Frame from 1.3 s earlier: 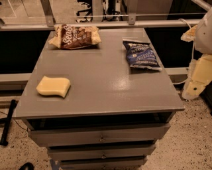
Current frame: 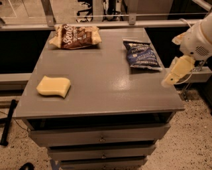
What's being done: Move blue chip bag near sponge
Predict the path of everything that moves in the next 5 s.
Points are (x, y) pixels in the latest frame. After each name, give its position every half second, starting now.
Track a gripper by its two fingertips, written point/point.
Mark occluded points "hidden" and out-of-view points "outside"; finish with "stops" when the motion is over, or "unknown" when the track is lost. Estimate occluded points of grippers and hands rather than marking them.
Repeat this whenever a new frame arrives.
blue chip bag: (141, 55) (141, 55) (141, 55) (141, 55) (142, 53) (140, 52) (131, 54) (114, 56) (93, 63) (84, 69) (80, 70)
robot gripper: (165, 84)/(173, 41) (150, 78)/(163, 42) (138, 72)/(154, 41) (135, 68)/(147, 46) (137, 62)/(144, 49) (139, 54)/(143, 47) (133, 52)/(134, 46) (119, 54)/(119, 47) (100, 61)/(100, 53) (89, 67)/(89, 60) (83, 69)/(84, 61)

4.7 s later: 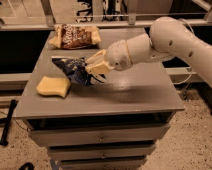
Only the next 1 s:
robot gripper: (86, 69)/(86, 62) (84, 73)/(85, 59) (85, 86)/(89, 50)

